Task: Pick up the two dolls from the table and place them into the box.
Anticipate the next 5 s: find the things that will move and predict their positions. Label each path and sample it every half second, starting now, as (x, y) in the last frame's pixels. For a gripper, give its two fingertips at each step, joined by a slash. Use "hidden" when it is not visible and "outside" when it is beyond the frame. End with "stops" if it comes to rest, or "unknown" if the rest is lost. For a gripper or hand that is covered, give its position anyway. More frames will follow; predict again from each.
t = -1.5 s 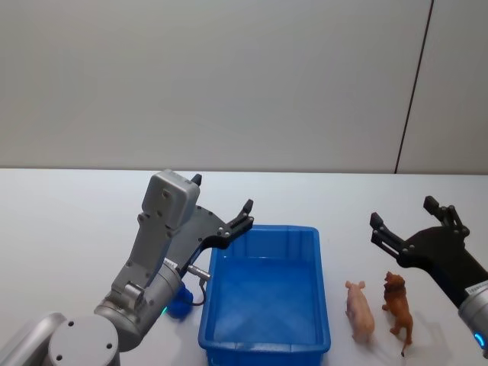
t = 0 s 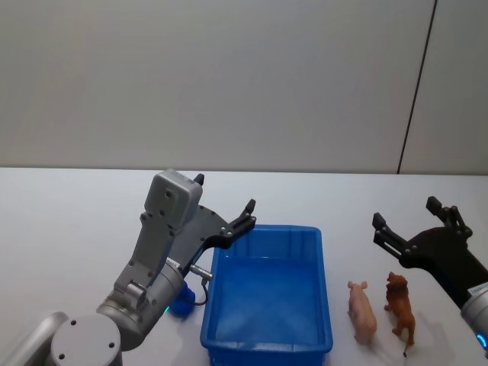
brown toy lion: (398, 307) (398, 307) (398, 307) (398, 307) (398, 307) (399, 302) (402, 289) (386, 274) (340, 255) (294, 236) (238, 322)
robot's right gripper: (375, 212)/(427, 195) (384, 222)/(434, 208) (393, 250)/(442, 237) (393, 281)/(442, 269) (388, 305)/(436, 293) (386, 310)/(420, 301) (396, 307)/(411, 303) (392, 271)/(407, 268) (354, 242)/(368, 237) (289, 246)/(302, 239) (250, 260)/(280, 242)

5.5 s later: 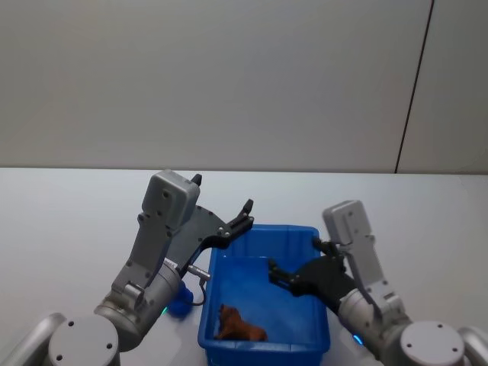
pink toy pig: hidden (360, 312) (360, 312) (360, 312) (362, 311) (360, 300) (354, 263) (319, 241) (285, 305) (281, 323) (281, 323)
robot's right gripper: (271, 256)/(313, 236) (322, 253)/(370, 237) (340, 273)/(388, 258) (338, 298)/(385, 283) (342, 312)/(374, 302) (350, 304)/(368, 298) (348, 266)/(366, 260) (313, 242)/(331, 234) (264, 253)/(295, 237) (278, 255)/(321, 236) (336, 253)/(384, 240)

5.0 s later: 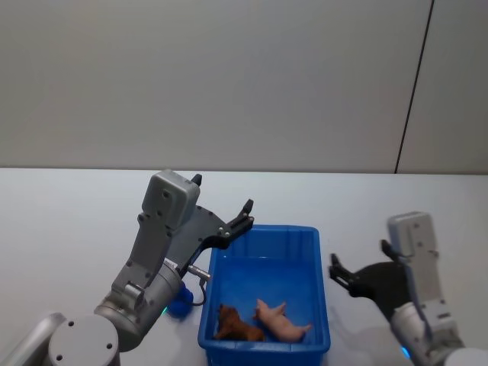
blue toy duck: (179, 300) (179, 300) (179, 300) (179, 300) (179, 300) (179, 300) (179, 300) (179, 300) (178, 297) (176, 295) (178, 266)
robot's left gripper: (197, 181)/(245, 205) (195, 183)/(243, 206) (173, 196)/(221, 215) (148, 224)/(194, 239) (141, 246)/(185, 261) (144, 258)/(185, 273) (148, 265)/(189, 282) (157, 271)/(196, 288) (164, 282)/(188, 291) (167, 285)/(177, 289) (169, 258)/(177, 261)
robot's right gripper: (336, 253)/(384, 240) (377, 256)/(428, 246) (390, 257)/(442, 248) (393, 257)/(446, 249) stops

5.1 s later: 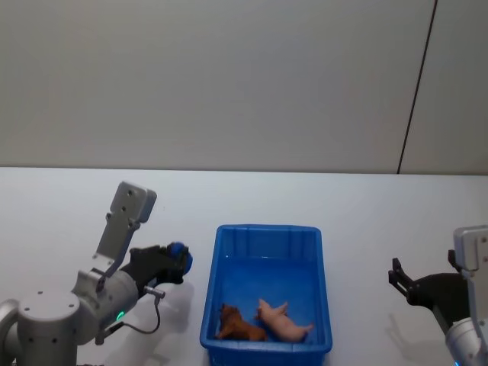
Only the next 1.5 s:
blue toy duck: (178, 259) (201, 233) (230, 244) (243, 272)
robot's left gripper: (170, 251)/(178, 253) (195, 221)/(199, 223) (227, 211)/(243, 221) (238, 206)/(269, 231)

